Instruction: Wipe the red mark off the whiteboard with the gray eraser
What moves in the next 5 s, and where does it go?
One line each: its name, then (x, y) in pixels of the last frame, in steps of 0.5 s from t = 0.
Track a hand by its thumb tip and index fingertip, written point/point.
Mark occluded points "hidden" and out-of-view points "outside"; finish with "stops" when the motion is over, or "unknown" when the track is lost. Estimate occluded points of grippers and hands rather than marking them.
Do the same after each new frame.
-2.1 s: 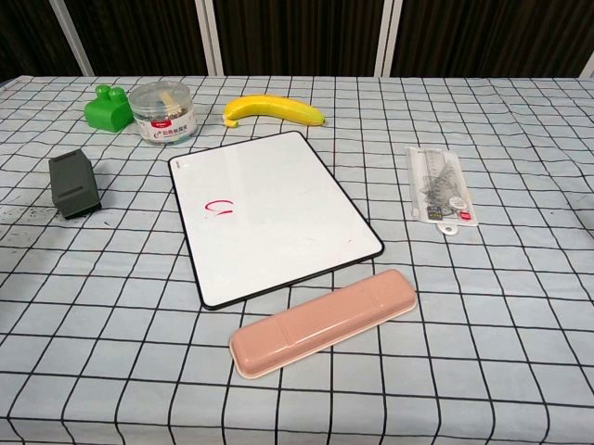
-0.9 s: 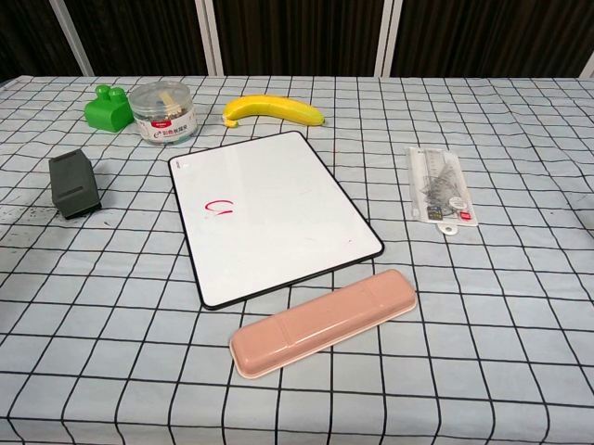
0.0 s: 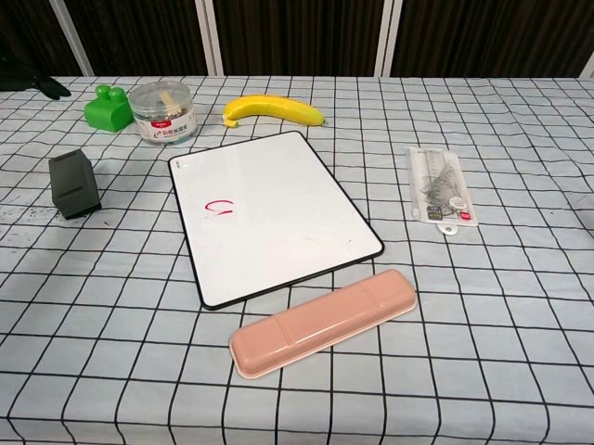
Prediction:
gray eraser: (74, 184) (74, 184) (74, 184) (74, 184) (73, 183) (76, 181) (76, 181) (92, 169) (144, 150) (203, 164) (226, 184)
five-fingered robot hand: (0, 158)/(59, 98) (25, 190)/(98, 129) (47, 200)/(103, 156) (55, 204)/(101, 167) (53, 203)/(94, 169) (58, 198)/(95, 167) (59, 195)/(92, 169) (76, 184)/(105, 157) (129, 164)/(157, 136) (189, 178)/(217, 151) (213, 197)/(240, 172)

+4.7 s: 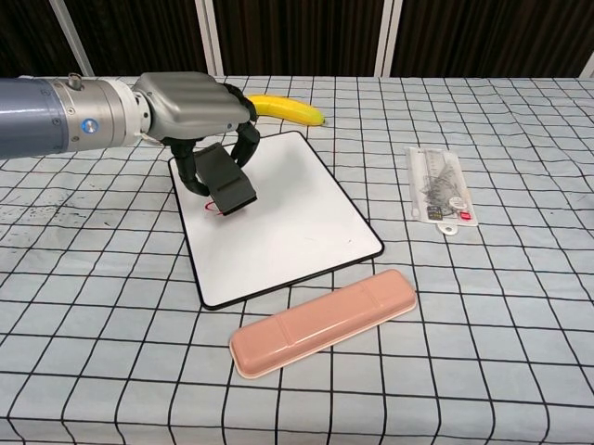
gray eraser: (224, 179) (228, 187) (226, 194) (201, 198) (216, 191) (229, 188) (209, 154) (105, 161) (78, 182) (73, 193) (65, 197)
five-fingered robot hand: (210, 192)/(237, 166) (214, 200)/(242, 176) (212, 208)/(240, 185) (187, 213)/(216, 190) (202, 206)/(232, 185) (216, 202)/(246, 181) (195, 170)/(226, 146) (91, 178)/(126, 154) (66, 198)/(98, 175) (61, 211)/(91, 184) (55, 210)/(112, 157)

